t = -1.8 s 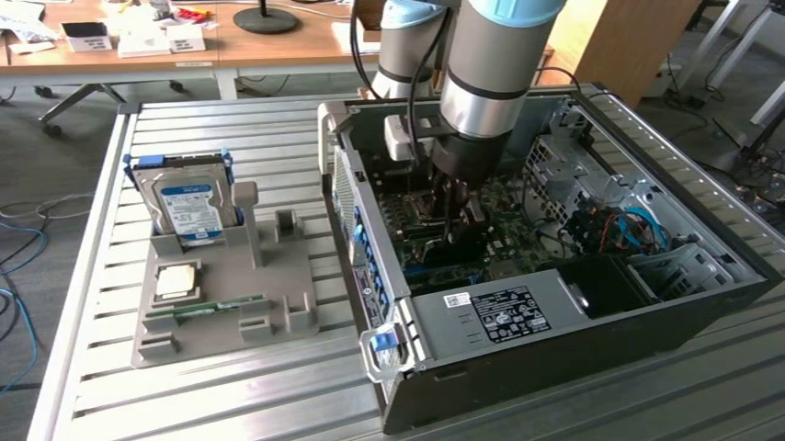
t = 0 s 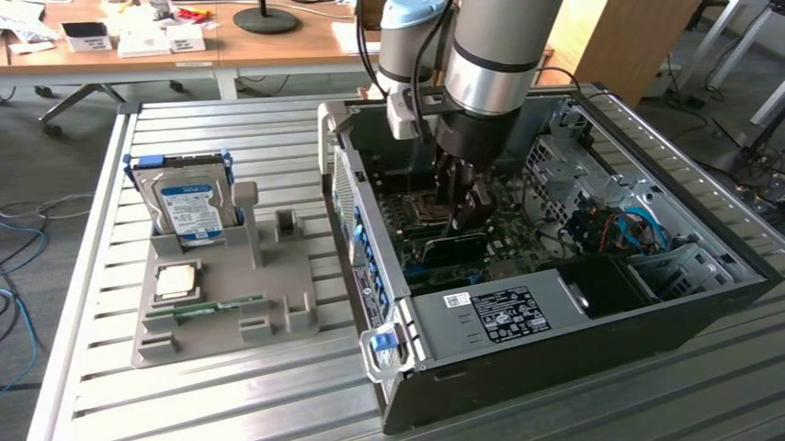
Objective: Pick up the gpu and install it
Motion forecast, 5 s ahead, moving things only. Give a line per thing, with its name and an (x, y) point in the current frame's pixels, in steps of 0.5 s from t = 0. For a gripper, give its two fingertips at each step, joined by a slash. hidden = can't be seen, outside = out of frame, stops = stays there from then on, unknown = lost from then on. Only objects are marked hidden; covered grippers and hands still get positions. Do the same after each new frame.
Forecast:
gripper: (442, 205)/(452, 234) (442, 204)/(453, 233) (443, 203)/(454, 233) (444, 202)/(455, 232) (444, 201)/(456, 230) (444, 198)/(456, 227) (445, 194)/(458, 223) stops

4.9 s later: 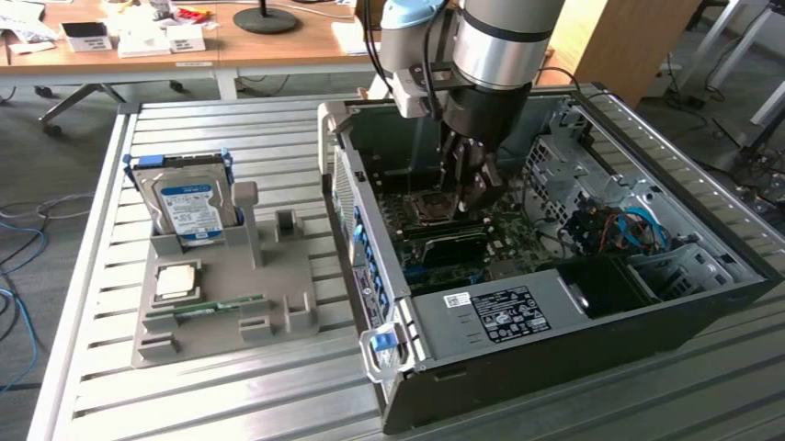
gripper: (446, 191)/(459, 219) (449, 199)/(455, 213) (451, 205)/(452, 208) (452, 206)/(452, 206) (451, 207)/(452, 207) (450, 212)/(450, 212) (450, 212)/(450, 213) (449, 216)/(449, 216) (448, 220)/(448, 220) stops

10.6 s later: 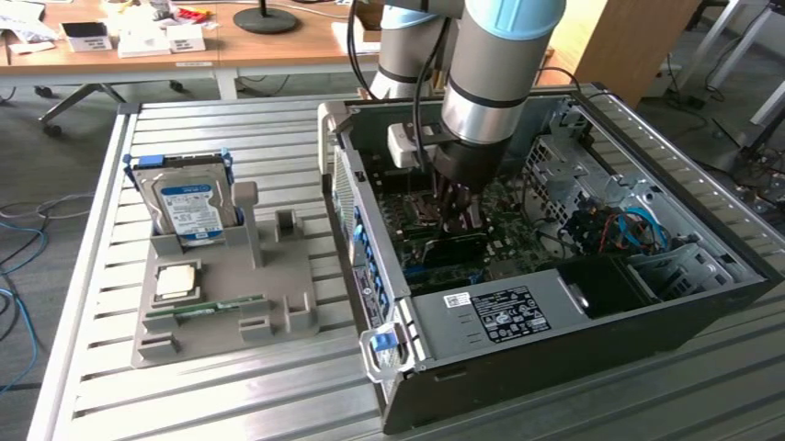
gripper: (443, 236)/(444, 237) (443, 236)/(444, 237) (443, 237)/(443, 238) (443, 237)/(443, 238) (443, 237)/(443, 238) (444, 234)/(444, 234) (446, 226)/(446, 227) (449, 217)/(449, 217) (451, 209)/(451, 209) (453, 202)/(453, 203) (453, 202)/(454, 202)

